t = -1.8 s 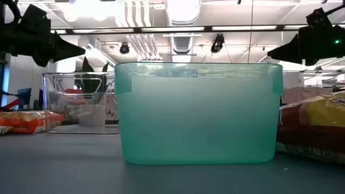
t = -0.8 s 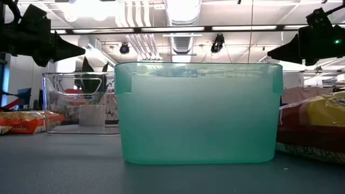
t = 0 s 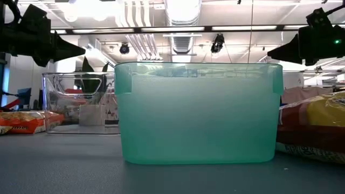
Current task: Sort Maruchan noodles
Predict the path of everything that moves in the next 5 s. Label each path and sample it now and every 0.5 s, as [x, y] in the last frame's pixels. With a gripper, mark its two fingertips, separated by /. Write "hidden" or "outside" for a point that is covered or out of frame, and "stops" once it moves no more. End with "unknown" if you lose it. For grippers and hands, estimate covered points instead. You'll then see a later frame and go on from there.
robot's left gripper: [85, 52]/[85, 52] [85, 51]/[85, 51] [84, 40]/[84, 40] [83, 38]/[83, 38] [77, 11]/[77, 10] outside outside outside outside [156, 3]/[156, 3] [159, 10]/[159, 10]
robot's right gripper: [266, 62]/[270, 63] [265, 56]/[268, 63] [258, 35]/[258, 47] [240, 30]/[245, 39] [244, 59]/[253, 69] [249, 68]/[261, 74] [276, 89]/[282, 87] [266, 93]/[268, 89] [247, 72]/[251, 78] [261, 78]/[269, 88] [256, 98]/[267, 110]

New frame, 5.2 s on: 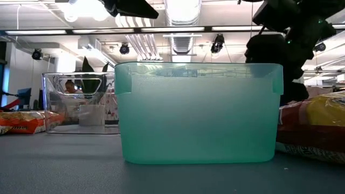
Maruchan roast beef ramen packet: hidden hidden hidden hidden hidden hidden hidden hidden hidden [213, 73] [204, 45]
robot's left gripper: [157, 15]/[157, 15] [155, 21]/[155, 21] [156, 20]/[156, 20] [156, 20]/[156, 20] [156, 19]/[156, 19] [156, 19]/[156, 19] [160, 14]/[160, 14] [160, 15]/[161, 14] [160, 17]/[161, 16] [160, 17]/[161, 16] outside
robot's right gripper: [251, 102]/[263, 115] [239, 109]/[250, 124] [239, 118]/[248, 128] [240, 114]/[243, 118] [238, 106]/[238, 106] [236, 94]/[236, 94] [236, 92]/[236, 92] [229, 77]/[229, 77] [225, 71]/[225, 71] [216, 46]/[216, 46] [207, 19]/[207, 19]

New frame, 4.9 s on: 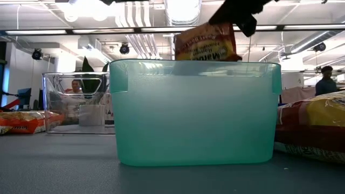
Maruchan roast beef ramen packet: [206, 48] [195, 33] [186, 47] [178, 60] [169, 73] [172, 85] stops
robot's left gripper: outside [116, 9]/[116, 9] [106, 12]/[107, 11] [109, 11]/[110, 11] [111, 12]/[112, 11] [112, 12]/[112, 12] stops
robot's right gripper: [209, 23]/[209, 23] [200, 8]/[200, 8] [186, 5]/[186, 5] [184, 18]/[184, 18] [175, 37]/[175, 37] [173, 49]/[172, 49] [180, 45]/[179, 50] [192, 37]/[191, 42] [187, 23]/[186, 27] [170, 19]/[173, 29] [182, 16]/[183, 30]

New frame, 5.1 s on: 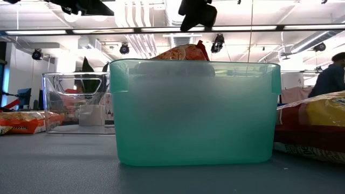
Maruchan roast beef ramen packet: [174, 86] [174, 86] [174, 86] [175, 86] [174, 75] [174, 60] [176, 50] [180, 43] [177, 49] [178, 55] [181, 62]
robot's right gripper: [182, 17]/[183, 31] [176, 39]/[180, 53] [178, 55]/[181, 65] [180, 62]/[181, 65] [181, 48]/[181, 49] [180, 34]/[180, 35] [184, 25]/[184, 26] [194, 21]/[194, 21] [189, 28]/[189, 28] [190, 31]/[190, 31] [193, 38]/[193, 38]

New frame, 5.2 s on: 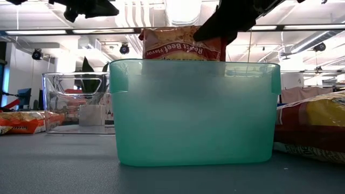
Maruchan roast beef ramen packet: [183, 65] [179, 60] [174, 57] [177, 71] [180, 74] [186, 72] [188, 86] [188, 95] stops
robot's left gripper: [117, 13]/[118, 12] [121, 19]/[122, 18] [121, 19]/[122, 19] [121, 20]/[122, 19] [121, 20]/[122, 19] [121, 20]/[122, 19] [121, 19]/[122, 19] [141, 9]/[141, 8] [165, 46]/[165, 46] [153, 64]/[153, 64] [152, 80]/[152, 80]
robot's right gripper: [194, 39]/[194, 39] [196, 43]/[195, 43] [188, 37]/[188, 37] [190, 46]/[190, 46] [195, 47]/[193, 50] [196, 42]/[196, 43] [198, 14]/[198, 14] [214, 38]/[214, 39] [232, 66]/[233, 78] [222, 75]/[225, 93] [210, 72]/[213, 93]

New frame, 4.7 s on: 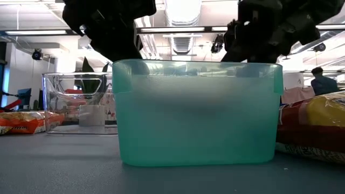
translucent green plastic bin: [197, 112] [197, 112] [191, 112] [189, 112] [189, 112] [186, 112] [184, 112] [186, 112] [197, 113] stops
Maruchan roast beef ramen packet: [188, 95] [188, 97] [188, 100] [188, 101] [188, 101] [187, 101] [187, 103] [187, 112] [190, 130] stops
robot's left gripper: [152, 78]/[152, 78] [151, 81]/[151, 81] [154, 80]/[154, 80] [158, 52]/[158, 52] [149, 75]/[149, 75] [154, 80]/[154, 80] [132, 60]/[132, 60] [130, 83]/[130, 83] [125, 79]/[125, 79] [144, 62]/[144, 62] [176, 58]/[176, 58]
robot's right gripper: [218, 70]/[220, 90] [206, 71]/[209, 90] [205, 79]/[205, 83] [206, 60]/[206, 60] [237, 91]/[237, 91] [215, 63]/[215, 63] [228, 84]/[228, 84] [218, 70]/[218, 70] [212, 60]/[212, 60] [239, 73]/[239, 73] [231, 79]/[231, 79]

